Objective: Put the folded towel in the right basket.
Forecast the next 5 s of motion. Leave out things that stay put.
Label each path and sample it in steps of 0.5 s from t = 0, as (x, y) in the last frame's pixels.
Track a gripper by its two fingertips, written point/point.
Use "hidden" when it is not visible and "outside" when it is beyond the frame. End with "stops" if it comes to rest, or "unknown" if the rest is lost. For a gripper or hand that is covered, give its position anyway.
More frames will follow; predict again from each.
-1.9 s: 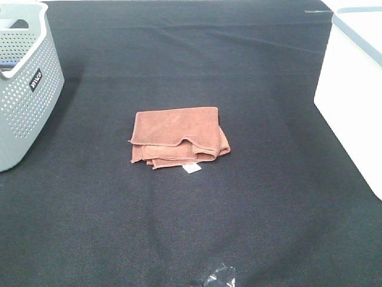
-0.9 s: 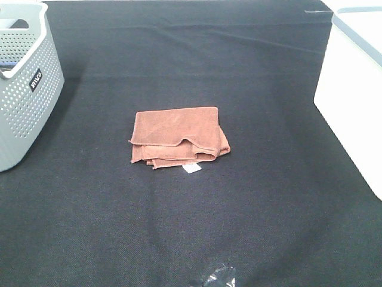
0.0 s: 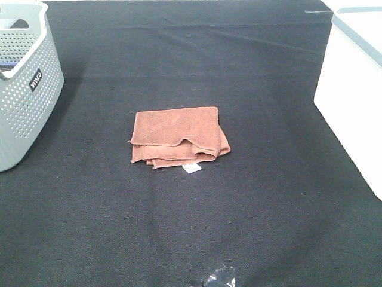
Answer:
black robot gripper: outside outside outside outside outside outside (257, 23)/(309, 46) (225, 34)/(268, 59) (210, 53)/(247, 77) (219, 84)/(254, 104) (222, 113)/(259, 130)

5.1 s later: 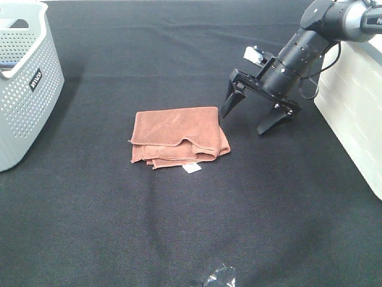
folded brown towel: (178, 136) (178, 136) (166, 138) (160, 137) (192, 101) (269, 12) hidden hidden hidden hidden hidden
black robot gripper: (223, 117)/(259, 133) (212, 120)/(247, 138) (156, 129)/(201, 141) (169, 142)/(179, 141) (170, 138)/(178, 137) outside outside outside outside outside outside

